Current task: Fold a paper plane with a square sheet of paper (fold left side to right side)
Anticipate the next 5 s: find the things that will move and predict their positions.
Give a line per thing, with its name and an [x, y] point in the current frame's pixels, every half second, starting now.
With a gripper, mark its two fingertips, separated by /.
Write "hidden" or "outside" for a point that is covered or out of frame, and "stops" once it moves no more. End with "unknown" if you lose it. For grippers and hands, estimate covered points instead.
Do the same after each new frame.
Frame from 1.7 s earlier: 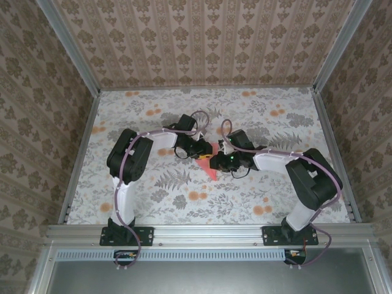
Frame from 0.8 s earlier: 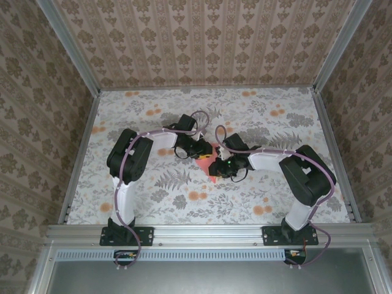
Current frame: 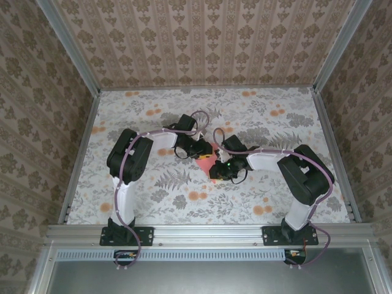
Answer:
robot's left gripper: [208, 157]/[212, 155] [208, 157]/[212, 155] [208, 158]/[212, 156] [208, 158]/[212, 156] [208, 158]/[212, 156] [208, 157]/[212, 156] [204, 151]/[208, 149] [202, 142]/[206, 140] [195, 144]/[199, 143] [213, 158]/[215, 158] [212, 165]/[214, 164]
robot's right gripper: [210, 178]/[213, 179] [210, 180]/[213, 181] [212, 183]/[215, 183] [215, 182]/[215, 182] [211, 170]/[211, 170] [212, 173]/[212, 173] stops

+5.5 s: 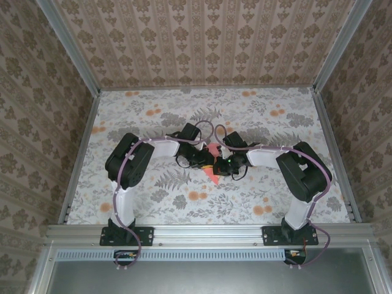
pink paper sheet: [210, 160] [210, 160] [210, 160] [210, 160] [210, 160] [210, 160] [209, 149] [205, 122] [208, 122] [209, 126] [210, 128]
robot's left gripper: [212, 167]/[214, 166] [210, 162]/[212, 161] [209, 159]/[212, 158] [197, 137]/[202, 135] [203, 154]/[208, 151] [210, 151]/[213, 150] [208, 135]/[209, 134] [203, 109]/[203, 108] [205, 109]/[206, 108] [205, 112]/[206, 111] [202, 115]/[206, 112]
robot's right gripper: [214, 175]/[214, 175] [214, 175]/[215, 175] [214, 174]/[214, 174] [212, 170]/[215, 171] [220, 161]/[230, 163] [225, 155]/[240, 162] [223, 152]/[236, 159] [214, 149]/[222, 157] [211, 138]/[214, 144] [213, 134]/[215, 138] [216, 137]/[217, 137]

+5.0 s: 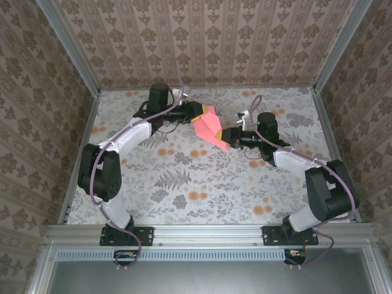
pink paper sheet: [210, 127] [211, 129] [208, 134] [214, 144] [213, 158] [213, 159] [213, 159] [214, 159] stops
robot's left gripper: [203, 114]/[206, 112] [172, 118]/[183, 113] [146, 122]/[162, 115] [143, 126]/[159, 119] [151, 131]/[166, 124] [171, 142]/[182, 135] [194, 150]/[204, 144] [203, 152]/[209, 148] [207, 148]/[207, 148] stops
robot's right gripper: [216, 136]/[217, 137] [220, 139]/[221, 139] [220, 146]/[221, 145] [219, 153]/[220, 152] [213, 174]/[217, 164] [215, 168]/[229, 158] [227, 150]/[248, 148] [242, 145]/[260, 151] [244, 144]/[263, 148] [236, 145]/[252, 149] [224, 145]/[232, 148]

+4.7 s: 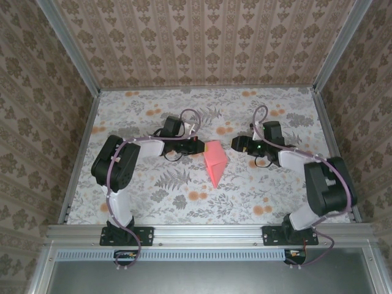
robot's left gripper: [206, 150]/[206, 150] [206, 150]/[206, 150] [207, 150]/[207, 150] [207, 151]/[207, 151] [205, 149]/[209, 149] [194, 140]/[204, 142] [204, 160]/[216, 168] [205, 167]/[217, 176] [205, 166]/[215, 175] [206, 170]/[210, 173] [208, 172]/[208, 172]
robot's right gripper: [231, 144]/[240, 147] [219, 147]/[225, 150] [217, 150]/[221, 152] [219, 151]/[222, 153] [223, 153]/[223, 153] [222, 155]/[222, 155] [219, 148]/[219, 148] [219, 150]/[219, 150] stops

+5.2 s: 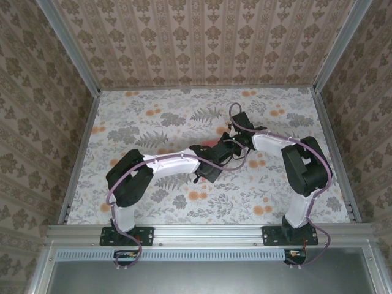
robot's right gripper: [217, 150]/[217, 150] [217, 148]/[217, 148] [217, 149]/[217, 149] [217, 150]/[217, 150] [217, 151]/[217, 151] [219, 146]/[223, 148] [231, 144]/[240, 149] [224, 151]/[233, 155] [213, 156]/[221, 160] [209, 153]/[215, 156] [205, 151]/[211, 154]

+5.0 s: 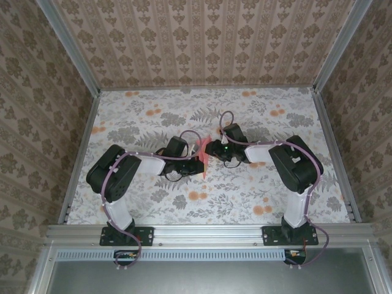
robot's left gripper: [205, 170]/[205, 170] [204, 170]/[206, 169] [199, 165]/[205, 163] [196, 159]/[202, 156] [198, 157]/[203, 154] [198, 153]/[202, 150] [200, 150]/[200, 150] [200, 150]/[200, 150] [197, 149]/[197, 149] stops
robot's right gripper: [205, 151]/[211, 154] [205, 151]/[210, 154] [205, 152]/[210, 154] [205, 152]/[210, 154] [205, 152]/[210, 154] [205, 152]/[210, 154] [205, 152]/[210, 154] [209, 145]/[216, 150] [202, 136]/[210, 143] [198, 135]/[205, 141] [197, 136]/[205, 142]

